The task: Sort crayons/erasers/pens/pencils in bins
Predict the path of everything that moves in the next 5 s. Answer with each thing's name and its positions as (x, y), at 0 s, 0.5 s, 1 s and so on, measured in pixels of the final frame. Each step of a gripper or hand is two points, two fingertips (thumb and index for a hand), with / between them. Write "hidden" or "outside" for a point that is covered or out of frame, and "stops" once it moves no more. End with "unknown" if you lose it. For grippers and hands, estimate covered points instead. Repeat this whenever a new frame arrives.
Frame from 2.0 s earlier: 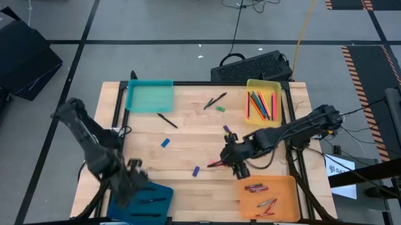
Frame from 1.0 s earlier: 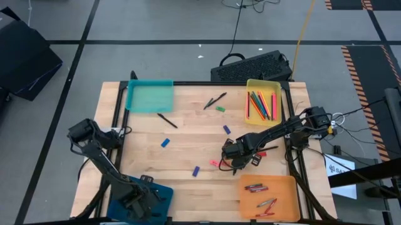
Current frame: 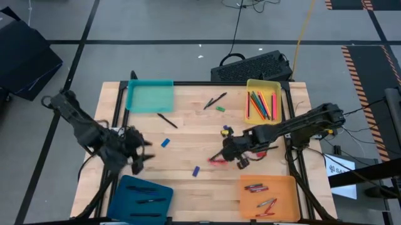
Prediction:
black and blue pen: (219, 154) (198, 131) (197, 129) (188, 138) (165, 157) hidden hidden hidden (140, 190) stops
robot's left gripper: (153, 145)/(156, 156) (172, 116)/(174, 129) (200, 127)/(198, 140) (201, 131)/(201, 132) (170, 156)/(169, 157) (137, 200)/(137, 201) (135, 204)/(135, 206) (140, 195)/(140, 197) (134, 183)/(133, 191) (137, 171)/(138, 177) (139, 170)/(140, 176)
robot's right gripper: (225, 151)/(224, 150) (196, 129)/(196, 128) (196, 134)/(196, 133) (196, 135)/(196, 133) (225, 151)/(225, 142) (275, 154)/(274, 148) (277, 151)/(277, 146) (276, 152)/(275, 147) (273, 152)/(272, 147) (274, 150)/(272, 146) (264, 145)/(262, 141)

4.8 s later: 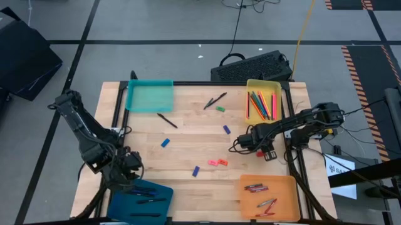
black and red pen: hidden hidden (217, 141) (195, 137) (190, 137) (184, 138) hidden hidden (145, 218) stops
robot's left gripper: (139, 170)/(139, 176) (142, 166)/(143, 172) (147, 150)/(148, 156) (167, 143)/(167, 150) (196, 136)/(195, 143) (193, 137)/(193, 138) (153, 174)/(153, 175) (146, 208)/(146, 210) (147, 202)/(147, 211) (184, 154)/(189, 159) (184, 121)/(192, 120)
robot's right gripper: (267, 147)/(266, 142) (262, 144)/(261, 143) (237, 145)/(237, 144) (190, 140)/(190, 139) (188, 140)/(188, 139) (188, 139)/(188, 137) (192, 139)/(193, 131) (198, 148)/(200, 139) (202, 155)/(204, 146) (212, 143)/(214, 133) (239, 125)/(241, 115)

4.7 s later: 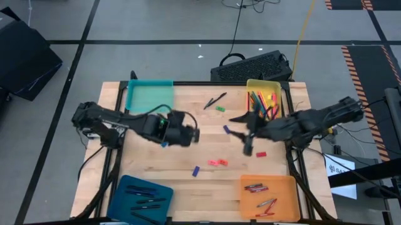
black pen: hidden hidden hidden hidden hidden hidden (192, 151) hidden hidden (142, 198) (142, 198)
robot's left gripper: (186, 127)/(193, 129) (188, 120)/(196, 118) (182, 120)/(190, 117) (167, 127)/(174, 122) (169, 129)/(170, 128) (179, 132)/(180, 131) (192, 150)/(192, 151) (137, 191)/(137, 192) (125, 191)/(124, 193) (125, 178)/(122, 192) (154, 135)/(156, 148)
robot's right gripper: (226, 131)/(228, 121) (239, 124)/(241, 115) (234, 115)/(237, 106) (234, 124)/(237, 115) (232, 129)/(235, 121) (232, 129)/(234, 121) (236, 135)/(237, 127) (203, 163)/(204, 154) (192, 164)/(195, 155) (210, 126)/(212, 119) (222, 98)/(224, 91)

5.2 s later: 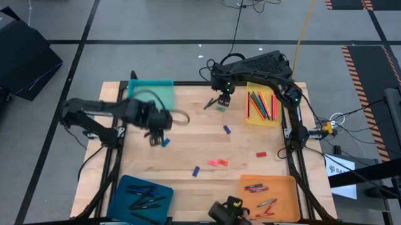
black pen: (216, 101) (216, 101) (216, 100) (216, 98) hidden hidden (167, 143) (169, 148) (165, 151) hidden hidden
dark green crayon: (209, 104) (209, 104) (209, 103) (211, 100) hidden hidden (202, 86) stops
human hand: (239, 219)/(245, 211) (236, 218)/(234, 207) (232, 219)/(229, 210) (231, 220)/(227, 212) outside outside outside outside outside outside outside
robot's left gripper: (158, 120)/(161, 131) (154, 94)/(157, 105) (160, 86)/(164, 97) (159, 86)/(165, 94) (140, 85)/(147, 92) (153, 113)/(152, 123) (174, 138)/(169, 150) (178, 137)/(178, 138) (162, 167)/(162, 168) (145, 208)/(145, 208) (148, 197)/(147, 204)
robot's right gripper: (223, 100)/(225, 93) (218, 101)/(218, 93) (219, 105)/(218, 101) (217, 103)/(217, 102) (206, 102)/(206, 101) (166, 127)/(166, 126) (166, 144)/(167, 143) (174, 145)/(175, 141) (185, 154)/(187, 140) (187, 159)/(190, 146) (199, 181)/(195, 171)

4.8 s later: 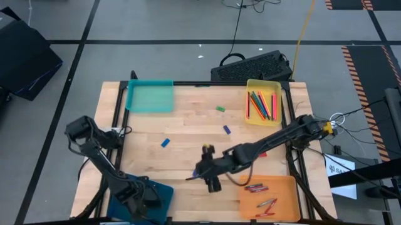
purple eraser: (196, 171) hidden hidden hidden (204, 127) (205, 106) (205, 106) (204, 107) (192, 97) hidden hidden
robot's left gripper: (149, 200)/(148, 204) (143, 195)/(144, 204) (162, 175)/(164, 180) (181, 157)/(186, 164) (196, 125)/(200, 127) (196, 98)/(200, 100) (203, 101)/(205, 102) (205, 106)/(205, 106) (192, 95)/(192, 95) (141, 89)/(142, 89) (141, 95)/(143, 95)
robot's right gripper: (199, 175)/(198, 163) (198, 177)/(192, 169) (200, 174)/(198, 172) (200, 167)/(199, 165) (208, 124)/(208, 122) (208, 101)/(209, 99) (204, 101)/(204, 99) (204, 108)/(204, 106) (206, 118)/(208, 108) (199, 131)/(200, 121) (189, 125)/(192, 116)

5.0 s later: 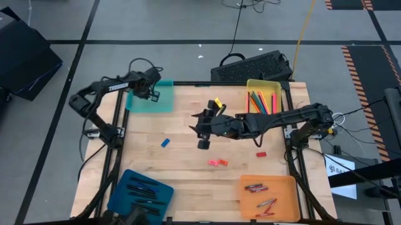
blue eraser: (165, 142) (165, 142) hidden hidden hidden hidden hidden hidden hidden (139, 96) (138, 96)
robot's left gripper: (141, 95)/(143, 95) (144, 100)/(150, 104) (150, 140)/(155, 145) (156, 141)/(164, 147) (162, 141)/(167, 144) (163, 142)/(165, 143) (164, 121)/(166, 123) (149, 88)/(151, 89) (143, 90)/(146, 90) (139, 91)/(149, 93) (137, 91)/(146, 94)
robot's right gripper: (189, 125)/(192, 116) (193, 127)/(195, 116) (193, 145)/(193, 131) (197, 164)/(197, 149) (194, 162)/(195, 151) (193, 164)/(194, 153) (194, 163)/(195, 153) (197, 147)/(199, 138) (195, 142)/(194, 131) (209, 161)/(209, 149) (212, 166)/(212, 157)

